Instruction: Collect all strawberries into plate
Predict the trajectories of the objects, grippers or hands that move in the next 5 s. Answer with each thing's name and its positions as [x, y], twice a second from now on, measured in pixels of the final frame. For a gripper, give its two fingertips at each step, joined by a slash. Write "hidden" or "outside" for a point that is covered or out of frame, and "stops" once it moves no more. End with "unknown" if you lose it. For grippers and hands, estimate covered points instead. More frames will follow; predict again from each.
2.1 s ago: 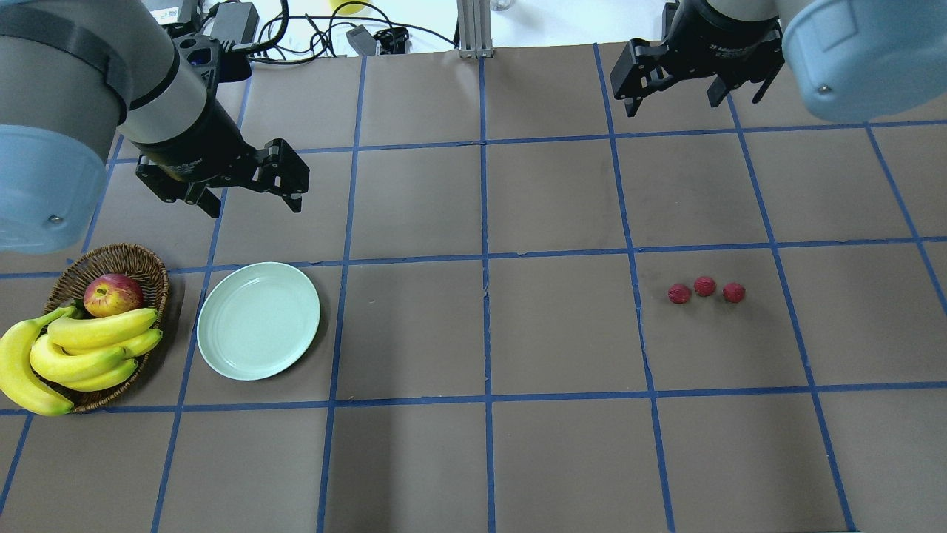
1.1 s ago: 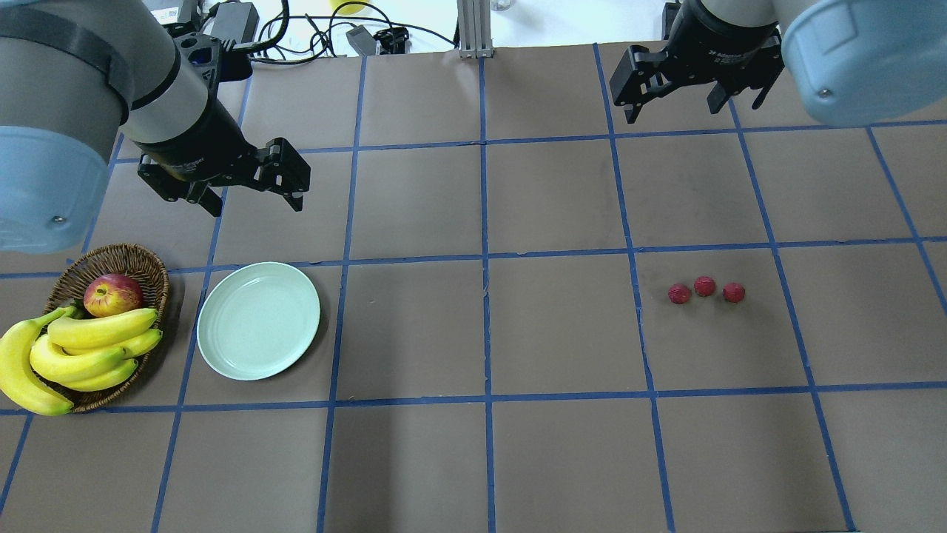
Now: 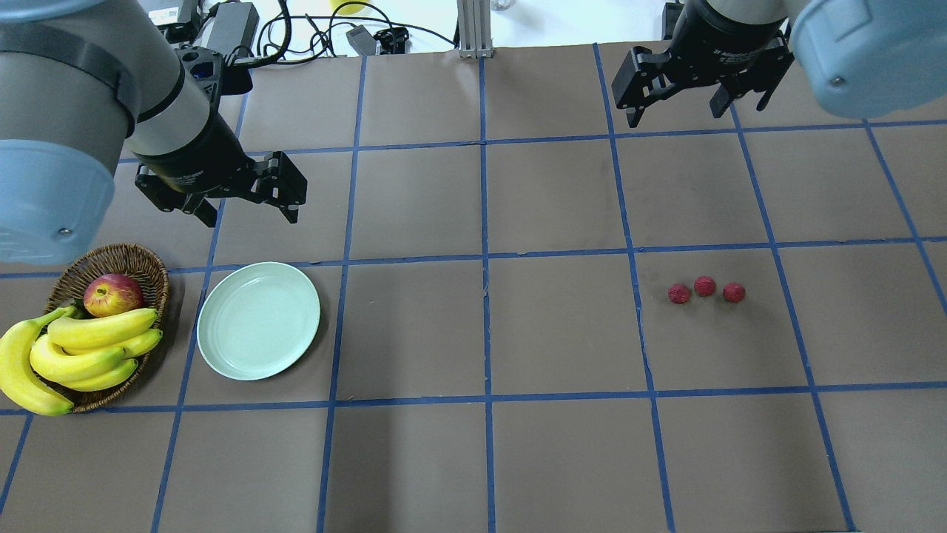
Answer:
robot's left gripper: [219, 222]/[293, 217] [220, 228]/[294, 224] [219, 223]/[293, 218] [233, 224]/[307, 220] [235, 223]/[309, 221] [233, 225]/[307, 223] [233, 226]/[306, 225] [234, 230]/[308, 228] [228, 224]/[302, 222] [203, 221]/[279, 222] [200, 220]/[277, 221]
robot's right gripper: [634, 122]/[710, 114] [635, 139]/[710, 128] [640, 178]/[703, 149] [659, 239]/[700, 200] [691, 276]/[722, 237] [720, 267]/[758, 235] [726, 257]/[776, 238] [718, 274]/[757, 248] [689, 292]/[709, 251] [690, 296]/[690, 248] [690, 298]/[680, 250]

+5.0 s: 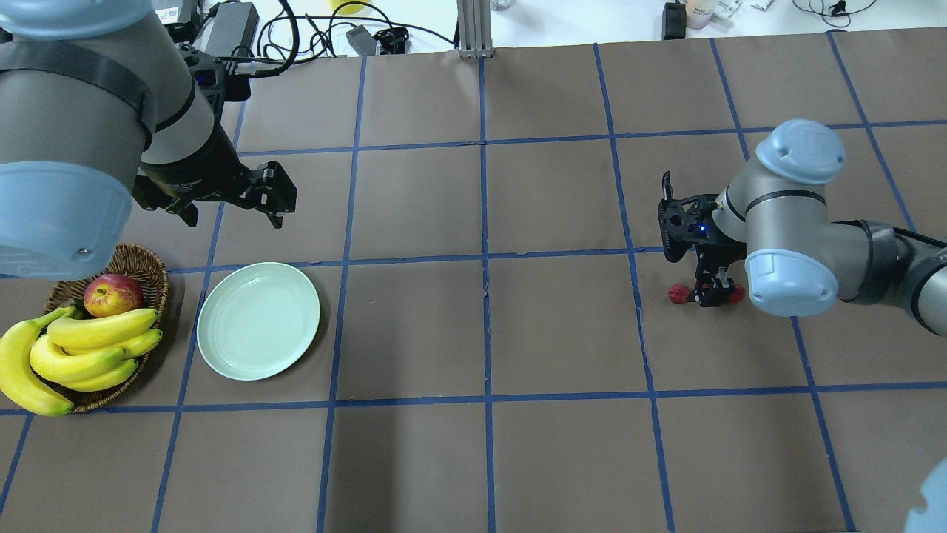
red strawberry: [679, 293] [679, 293] [679, 293] [678, 290] [659, 273] [593, 258] [536, 256] hidden hidden hidden hidden
robot's left gripper: [200, 220]/[277, 221] [202, 222]/[279, 222] [204, 220]/[281, 220] [240, 227]/[314, 222] [243, 227]/[316, 219] [231, 218]/[305, 215] stops
robot's right gripper: [690, 298]/[679, 251] [685, 302]/[672, 259] [684, 305]/[673, 271] [681, 301]/[675, 284] [671, 282]/[666, 265] [597, 267]/[594, 249] [503, 264]/[501, 246] [442, 274]/[443, 256] [435, 291]/[436, 274] [436, 297]/[437, 278] [436, 300]/[440, 263]

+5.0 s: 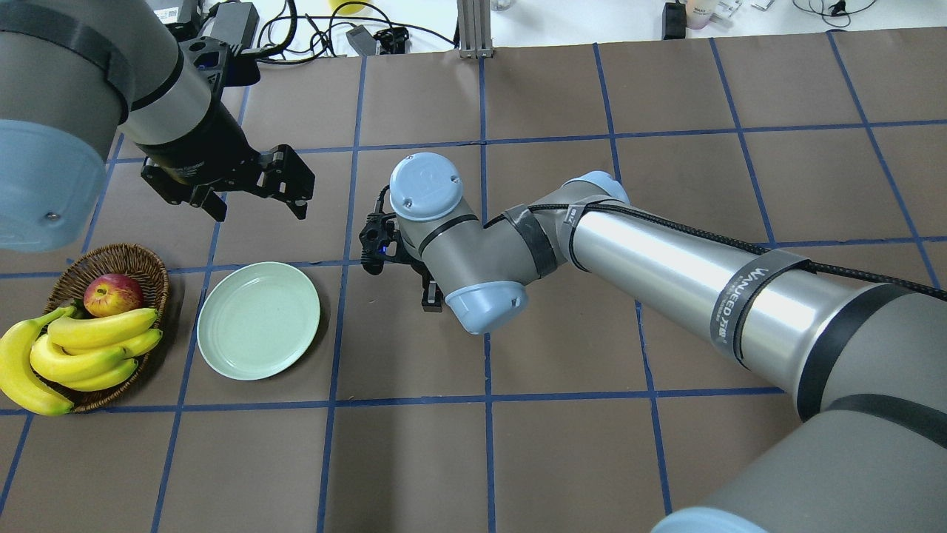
red strawberry: hidden hidden [704, 286] [704, 286] [704, 286] [704, 286] [704, 286] [705, 286] [705, 284] [699, 272] [695, 266]
robot's left gripper: [227, 214]/[301, 211] [230, 218]/[303, 215] [232, 220]/[305, 217] [233, 222]/[306, 219] [234, 223]/[307, 220] [235, 224]/[308, 221] [238, 231]/[310, 228] stops
robot's right gripper: [437, 300]/[440, 261] [470, 262]/[479, 216] [562, 241]/[574, 196] [653, 239]/[653, 195] [697, 268]/[691, 225] [698, 286]/[691, 243] [702, 297]/[694, 254] [705, 303]/[697, 263] [706, 299]/[700, 274] [704, 287]/[701, 271] [660, 266]/[660, 250]

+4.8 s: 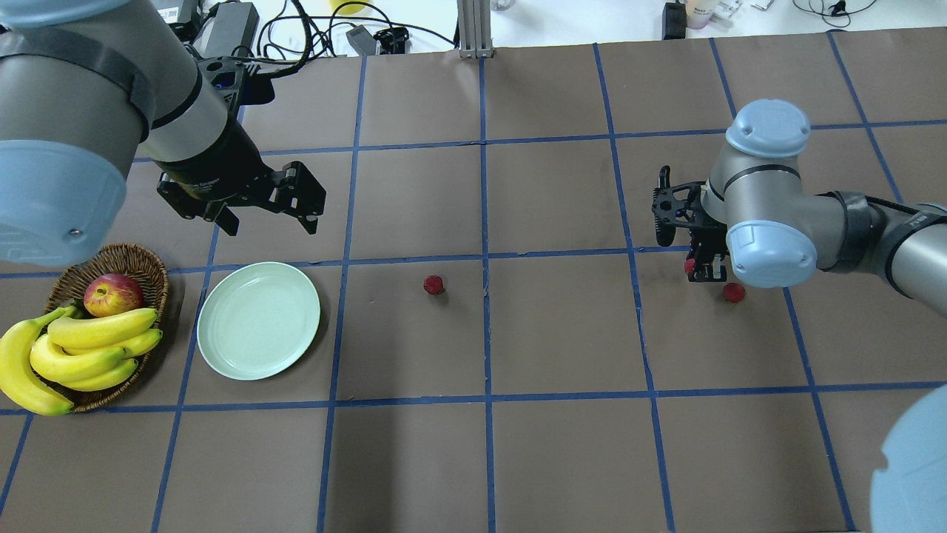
red strawberry: [695, 266] hidden hidden [460, 299] hidden hidden hidden hidden hidden hidden [402, 311]
robot's right gripper: [694, 278]/[692, 262] [619, 256]/[621, 240] [543, 276]/[551, 261] [468, 299]/[481, 287] [421, 323]/[436, 313] [394, 322]/[410, 312] [389, 321]/[404, 311] [388, 325]/[408, 313] [380, 329]/[414, 307] [372, 330]/[409, 307] [379, 321]/[421, 292]

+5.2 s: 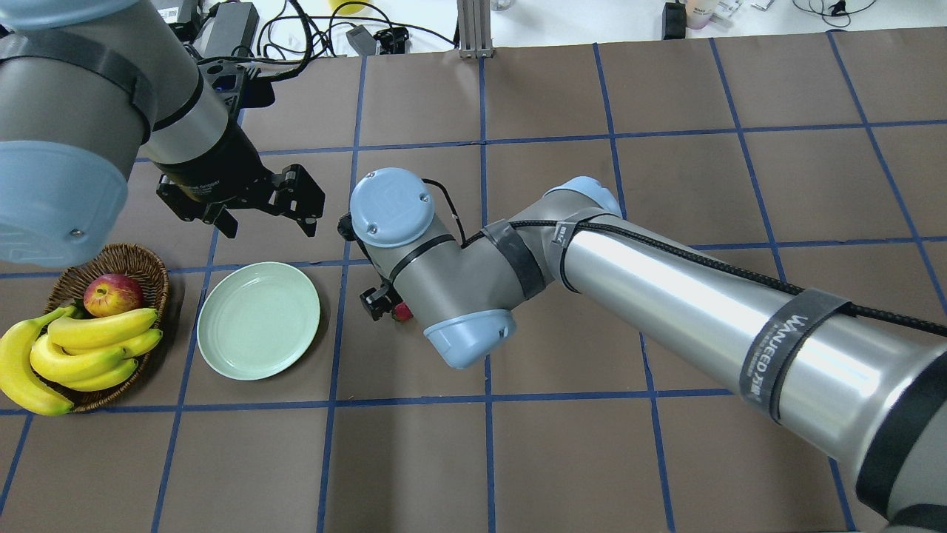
red strawberry: hidden hidden [734, 292] [734, 292] [734, 292] [734, 292] [734, 292] [734, 291] [733, 287] [677, 280] [559, 288]
robot's right gripper: [393, 307]/[437, 276] [487, 253]/[533, 223] [601, 237]/[650, 216] [687, 246]/[735, 231] [697, 280]/[744, 266] [699, 289]/[741, 276] [707, 293]/[744, 282] [719, 297]/[741, 289] [726, 290]/[743, 284] [663, 274]/[681, 270] [542, 291]/[560, 289]

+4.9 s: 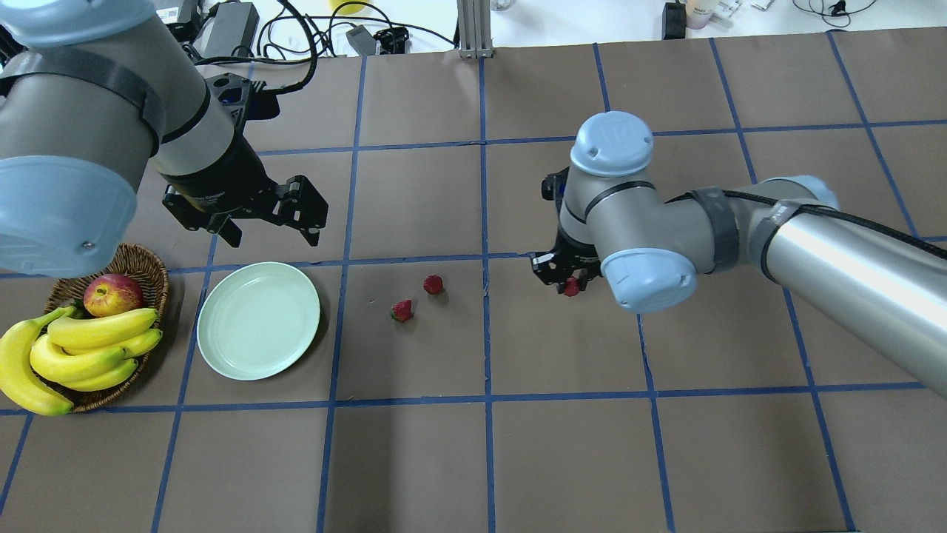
red strawberry: [570, 286] [522, 295] [474, 305] [447, 313] stops
robot's left gripper: [243, 241]/[314, 239] [243, 240]/[314, 238] [243, 239]/[314, 236] [243, 239]/[314, 237] [244, 239]/[315, 237] [246, 239]/[317, 235] [257, 242]/[325, 234] [289, 246]/[350, 234] [318, 280]/[374, 265] [352, 294]/[401, 276] [372, 309]/[417, 291]
robot's right gripper: [568, 286]/[587, 284] [474, 308]/[493, 304] [447, 311]/[465, 307] [440, 315]/[459, 311] [426, 306]/[479, 294] [494, 244]/[552, 233] [583, 186]/[647, 179] [617, 147]/[693, 138] [637, 128]/[719, 118] [677, 91]/[759, 88] [655, 96]/[736, 100]

